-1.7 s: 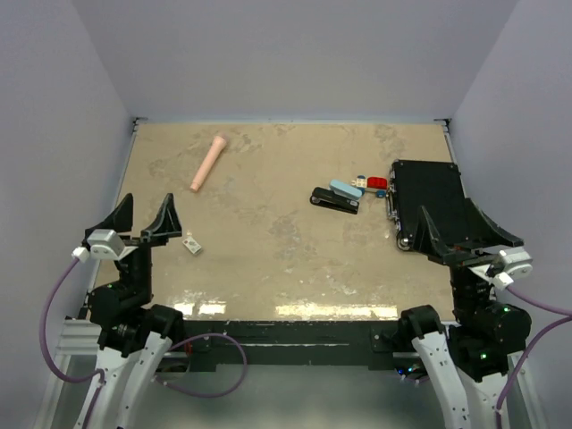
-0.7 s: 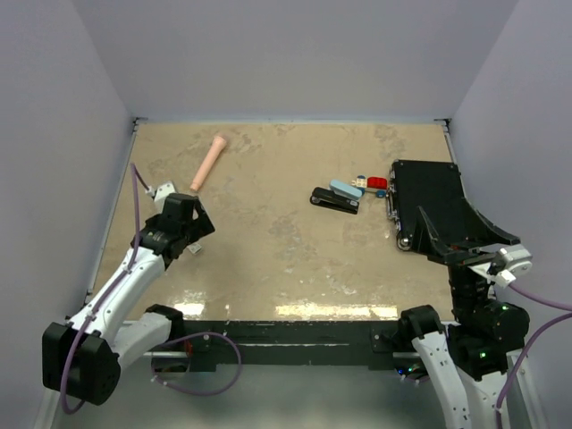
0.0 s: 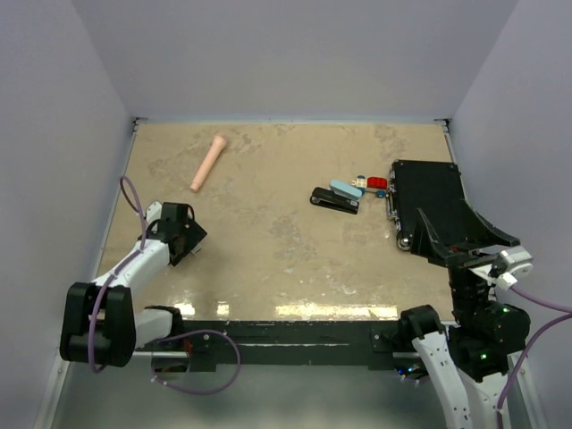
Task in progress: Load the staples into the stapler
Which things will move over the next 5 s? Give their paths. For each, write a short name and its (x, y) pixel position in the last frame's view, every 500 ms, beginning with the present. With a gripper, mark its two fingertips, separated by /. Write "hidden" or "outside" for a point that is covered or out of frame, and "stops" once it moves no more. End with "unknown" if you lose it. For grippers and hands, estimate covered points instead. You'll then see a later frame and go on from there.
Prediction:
white staple box sleeve: (192, 245) (213, 247) (234, 249) hidden hidden hidden hidden hidden (283, 265) stops
robot's left gripper: (181, 253)/(199, 236) (193, 245)/(202, 238) (227, 243)/(236, 241) (261, 254)/(273, 258) (256, 258)/(279, 268) (245, 260)/(269, 268) (264, 263)/(282, 270) (281, 273)/(299, 282) (265, 249)/(285, 254) (271, 251)/(284, 252) (267, 256)/(280, 257)
robot's right gripper: (418, 206)/(459, 196) (418, 206)/(459, 196) (399, 202)/(437, 187) (336, 194)/(358, 183) (311, 222)/(329, 215) (300, 236)/(317, 228) (304, 232)/(323, 223) (315, 230)/(336, 223) (317, 237)/(339, 230) (304, 263)/(319, 257) (288, 270)/(294, 268)

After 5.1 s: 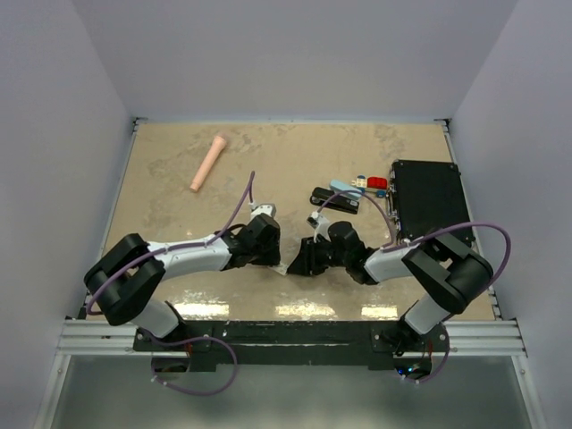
tray of staples: hidden hidden hidden hidden hidden hidden (282, 265) (285, 263) (289, 262) (292, 263) (296, 264)
robot's left gripper: (266, 256)/(279, 257) (256, 260)/(271, 260) (255, 267)/(269, 266) (261, 268)/(272, 267) (262, 270)/(269, 269) (266, 268)/(266, 268) (267, 265)/(267, 265) (266, 265)/(266, 265) (261, 265)/(261, 265) stops
robot's right gripper: (287, 270)/(292, 268) (279, 265)/(282, 264) (282, 264)/(284, 263) (280, 269)/(282, 269) (280, 268)/(281, 267) (283, 266)/(283, 266) (289, 259)/(289, 259) (293, 258)/(293, 258) (297, 256)/(297, 256) (301, 257)/(301, 257) (303, 261)/(310, 258)

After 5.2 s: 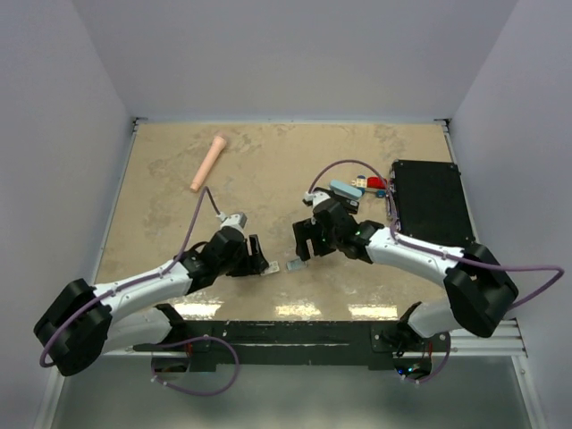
black stapler: (334, 200) (334, 200) (334, 200) (334, 202) (333, 206) (331, 209) (326, 213) (306, 203) (295, 210) stops
robot's left gripper: (248, 265)/(267, 263) (213, 211)/(244, 212) (192, 211)/(228, 214) (181, 208)/(216, 208) (186, 207)/(219, 208) (189, 206)/(221, 208) (200, 207)/(230, 211) (235, 211)/(256, 217) (249, 198)/(265, 207) (268, 191)/(280, 195) (271, 197)/(280, 199)
robot's right gripper: (298, 252)/(321, 243) (314, 195)/(342, 185) (308, 198)/(328, 181) (314, 197)/(323, 187) (315, 197)/(320, 190) (315, 197)/(320, 192) (310, 202)/(314, 196) (300, 197)/(304, 190) (293, 206)/(296, 198) stops

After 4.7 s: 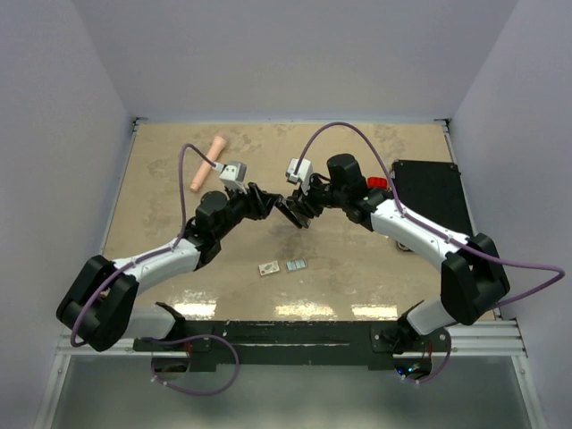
black stapler: (293, 211) (293, 211) (277, 204) (263, 200) (264, 211) (263, 220) (255, 213) (247, 207) (247, 208) (251, 209) (255, 209)
robot's left gripper: (267, 193)/(277, 195) (275, 198)/(281, 200) (260, 195)/(260, 195) (209, 184)/(209, 183) (215, 198)/(215, 197) (216, 219)/(216, 218) (210, 201)/(210, 200) (205, 186)/(206, 185) (210, 189)/(210, 189) (213, 189)/(213, 189) (216, 193)/(218, 192)
robot's right gripper: (290, 207)/(293, 199) (289, 207)/(292, 199) (283, 204)/(286, 196) (295, 202)/(299, 194) (309, 209)/(313, 202) (304, 220)/(307, 214) (302, 231)/(305, 227) (300, 226)/(307, 216) (259, 199)/(270, 171) (248, 220)/(254, 197) (254, 214)/(256, 206)

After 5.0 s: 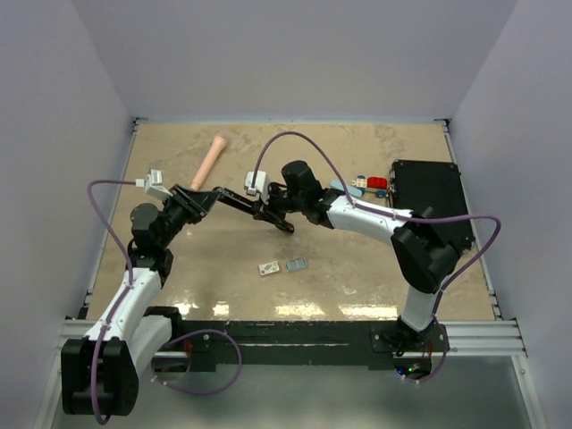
black stapler: (256, 209) (287, 220) (291, 227) (289, 232) stops
light blue stapler: (345, 189) (345, 189) (345, 189) (345, 189) hidden (345, 189) (345, 191) (346, 192) (331, 188) (303, 195) (289, 205)
robot's left gripper: (215, 194)/(219, 192) (180, 176)/(201, 175) (169, 190)/(193, 189) (170, 191)/(194, 190) (171, 192)/(196, 191) (174, 191)/(199, 191) (176, 191)/(201, 192) (178, 193)/(203, 194) (193, 196)/(215, 199) (234, 198)/(248, 201) (263, 199)/(275, 202)
robot's right gripper: (256, 215)/(258, 207) (290, 225)/(292, 216) (288, 234)/(288, 226) (288, 243)/(286, 226) (297, 211)/(305, 183) (322, 183)/(337, 161) (327, 190)/(336, 176) (332, 192)/(336, 185) (317, 186)/(322, 179) (285, 201)/(289, 192) (280, 212)/(283, 203)

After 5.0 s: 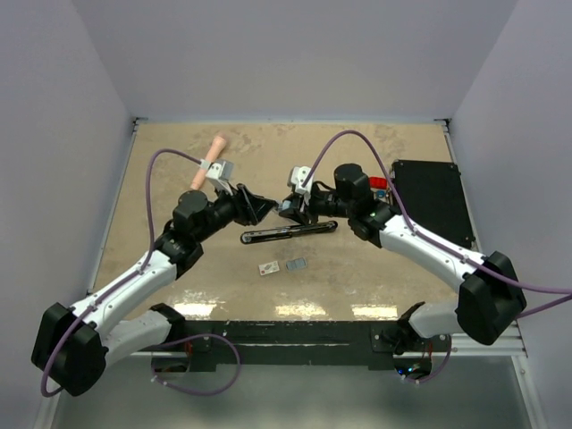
light blue stapler: (289, 206) (289, 205) (288, 204) (287, 204) (286, 204) (276, 206) (277, 216) (280, 207) (282, 197) (280, 208) (280, 218)
robot's left gripper: (263, 198)/(275, 202) (270, 200)/(277, 202) (271, 199)/(276, 200) (270, 198)/(274, 199) (273, 199)/(274, 199) (248, 189)/(248, 189) (240, 203)/(240, 203) (241, 207)/(241, 207) (209, 190)/(226, 191) (253, 199)/(265, 226) (278, 214)/(282, 241)
robot's right gripper: (280, 212)/(283, 203) (279, 211)/(281, 202) (279, 211)/(282, 201) (278, 210)/(281, 200) (278, 210)/(281, 201) (283, 208)/(286, 198) (297, 219)/(300, 209) (299, 220)/(301, 210) (302, 198)/(305, 187) (297, 211)/(298, 200) (293, 221)/(294, 210)

